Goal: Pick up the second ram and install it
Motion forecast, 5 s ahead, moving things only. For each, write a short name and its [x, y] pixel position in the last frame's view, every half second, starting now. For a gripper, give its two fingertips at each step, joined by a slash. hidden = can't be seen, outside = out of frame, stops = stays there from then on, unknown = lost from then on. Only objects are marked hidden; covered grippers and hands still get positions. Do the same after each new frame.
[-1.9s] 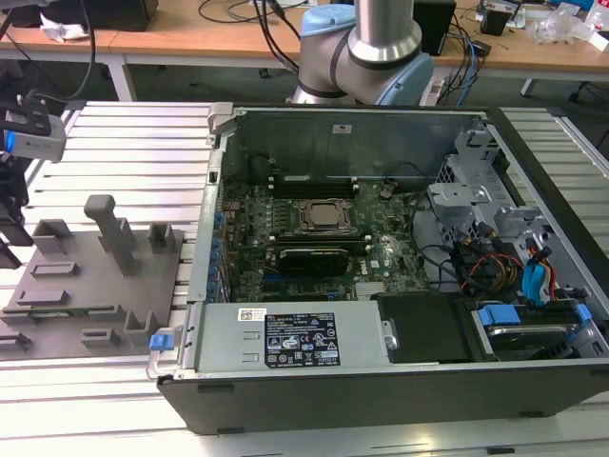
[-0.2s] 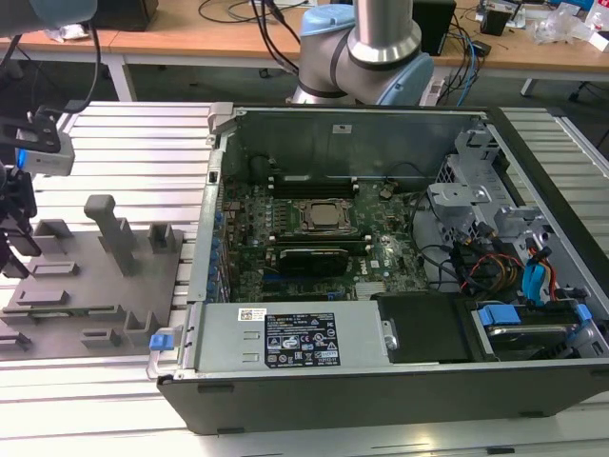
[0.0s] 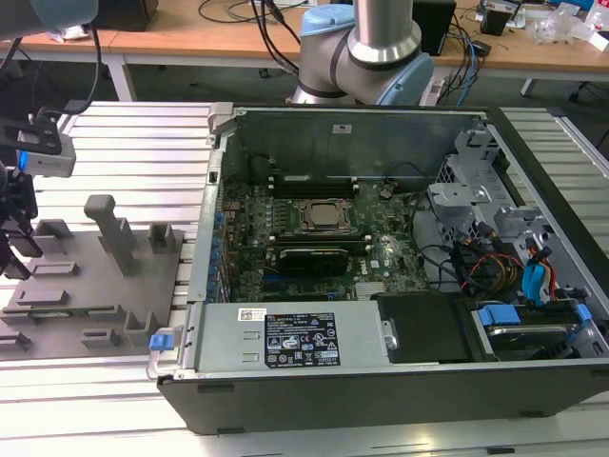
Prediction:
gripper: [26, 296]/[17, 317] [30, 298]/[21, 319] [34, 300]/[25, 321] [37, 304]/[29, 324] [38, 312]/[29, 333] [38, 321]/[30, 342] [48, 323]/[41, 344] [54, 327]/[48, 348] [58, 331]/[53, 352] [60, 336]/[54, 356] [60, 338]/[54, 358]

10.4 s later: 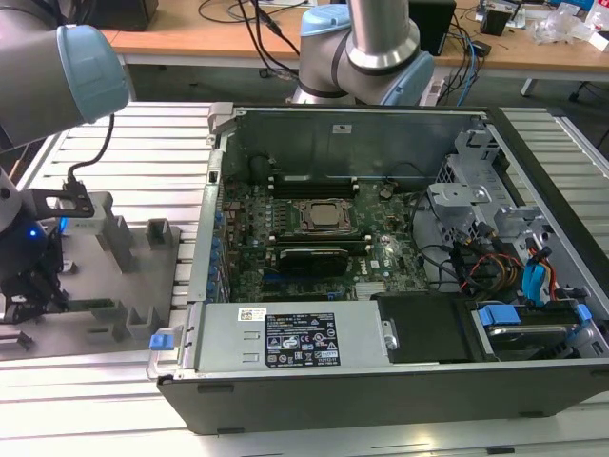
green RAM stick: [56, 306] [55, 304] [54, 302] [52, 300] [50, 297] [48, 294] [45, 290] [41, 286] [38, 282] [35, 279] [32, 275]
gripper: [56, 341]/[55, 344] [54, 340]/[53, 343] [52, 338]/[52, 341] [50, 336]/[49, 339] [47, 334]/[46, 336] [43, 331]/[42, 334] [39, 327]/[38, 330] [36, 324]/[35, 327] [31, 321]/[30, 324] [27, 317]/[26, 320] [25, 315]/[24, 318]

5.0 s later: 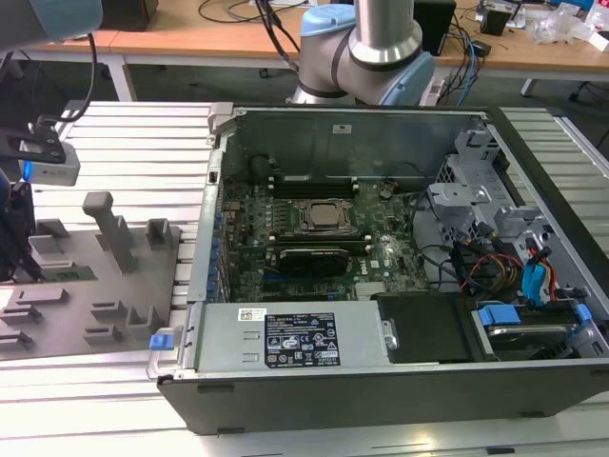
green RAM stick: [32, 275] [29, 272] [27, 269] [25, 268] [23, 265] [20, 261] [17, 258] [14, 254] [12, 250] [8, 245] [6, 241]
gripper: [25, 315]/[24, 318] [22, 313]/[21, 316] [19, 310]/[18, 314] [17, 309]/[16, 312] [15, 307]/[14, 310] [11, 304]/[10, 307] [8, 302]/[7, 305] [3, 297]/[2, 301] outside outside outside

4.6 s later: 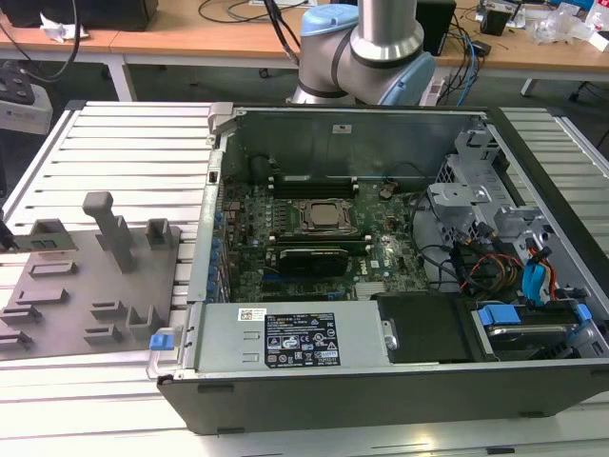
green RAM stick: [8, 244] [6, 240] [4, 233] [3, 220] [1, 208] [1, 197] [0, 186] [0, 175] [0, 167] [0, 161] [0, 154]

